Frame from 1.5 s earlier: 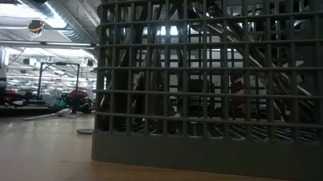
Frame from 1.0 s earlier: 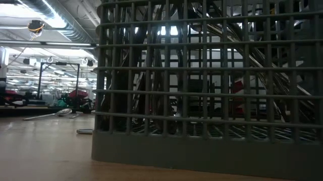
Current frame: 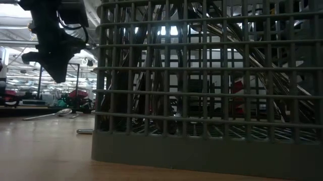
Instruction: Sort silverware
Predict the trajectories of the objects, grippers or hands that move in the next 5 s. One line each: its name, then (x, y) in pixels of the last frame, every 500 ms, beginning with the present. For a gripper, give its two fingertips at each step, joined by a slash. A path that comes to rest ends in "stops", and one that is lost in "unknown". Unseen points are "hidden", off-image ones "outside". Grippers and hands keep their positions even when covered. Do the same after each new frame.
robot's left gripper: (60, 82)/(63, 81) (51, 97)/(53, 97) (56, 106)/(59, 106) (57, 106)/(60, 106) (53, 107)/(56, 107) (52, 110)/(55, 110) (55, 109)/(58, 109) (54, 109)/(58, 109) (54, 109)/(58, 109) (52, 111)/(56, 111) (50, 117)/(53, 117)

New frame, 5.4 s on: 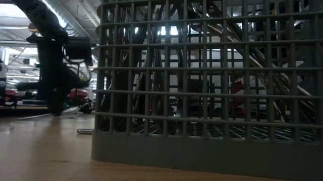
silver spoon: (50, 114) hidden hidden hidden hidden hidden (143, 48) (138, 60) (135, 68) stops
gray cutlery basket: (208, 85) (208, 85) (208, 85) (208, 85) (208, 85) (208, 85) (211, 85) (213, 84) stops
robot's left gripper: (59, 114)/(59, 114) (113, 75)/(113, 75) outside outside outside outside outside outside outside (127, 37)/(131, 28) (96, 75)/(103, 72)

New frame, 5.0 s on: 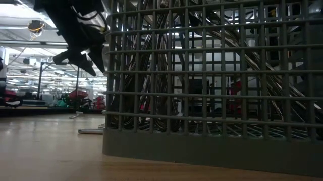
robot's left gripper: (96, 75)/(103, 72) (105, 73)/(111, 70) (121, 66)/(123, 61) (120, 77)/(123, 73) (120, 81)/(123, 77) stops
robot's right gripper: (246, 62)/(245, 63) (236, 57)/(235, 58) (228, 66)/(227, 67) (222, 87)/(219, 87) (235, 85)/(228, 86) (262, 93)/(248, 95) (257, 115)/(245, 114) (259, 126)/(247, 124) (254, 125)/(251, 124) (254, 122)/(250, 122) (250, 122)/(247, 121)

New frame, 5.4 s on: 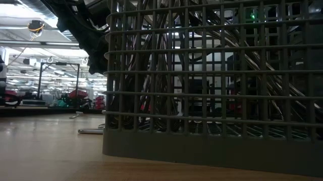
silver utensil: hidden hidden hidden hidden hidden hidden (236, 120) (236, 112) (229, 96) (217, 77) (205, 59)
robot's left gripper: (120, 81)/(123, 77) (120, 81)/(123, 77) (120, 81)/(123, 77) (120, 81)/(123, 77) (120, 81)/(123, 77) (120, 81)/(123, 77) (120, 81)/(123, 77) (120, 81)/(123, 77) (120, 80)/(123, 77) (146, 51)/(148, 43) (149, 43)/(151, 36)
robot's right gripper: (254, 122)/(251, 122) (255, 122)/(251, 121) (257, 121)/(247, 121) (252, 124)/(242, 123) (250, 128)/(247, 127) (250, 127)/(247, 127) (247, 116)/(244, 115) (249, 102)/(245, 102) (248, 90)/(244, 90) (221, 72)/(218, 70) (201, 60)/(198, 58)

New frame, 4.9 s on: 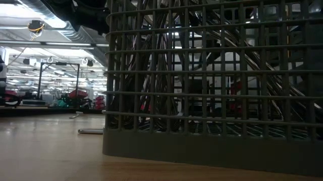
silver utensil: (207, 61) (196, 50) (187, 41) hidden hidden hidden hidden hidden hidden hidden hidden
robot's left gripper: (150, 43)/(151, 36) (157, 41)/(159, 33) (168, 40)/(169, 31) (160, 57)/(161, 47) (161, 52)/(161, 42) (161, 54)/(162, 44) (162, 54)/(162, 44) (161, 53)/(161, 52) (161, 53)/(161, 51) (162, 51)/(162, 50) (161, 57)/(161, 56)
robot's right gripper: (202, 62)/(199, 60) (185, 49)/(183, 46) (176, 44)/(174, 41) (178, 45)/(175, 42) (178, 45)/(176, 43) (177, 45)/(175, 42) (175, 41)/(173, 38) (175, 41)/(173, 38) (174, 42)/(171, 38) (174, 39)/(171, 32) (179, 38)/(178, 32)

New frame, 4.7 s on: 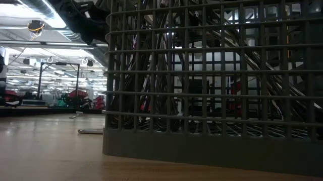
robot's left gripper: (162, 53)/(162, 52) (160, 59)/(160, 58) (161, 57)/(161, 56) (162, 53)/(162, 52) (166, 40)/(166, 40) (167, 40)/(166, 39) (167, 40)/(166, 39) (167, 40)/(166, 39) (166, 40)/(166, 40) (163, 54)/(161, 48) (159, 60)/(158, 53)
robot's right gripper: (175, 40)/(173, 33) (182, 33)/(182, 27) (205, 17)/(206, 16) outside outside outside outside outside/(199, 0) outside outside outside

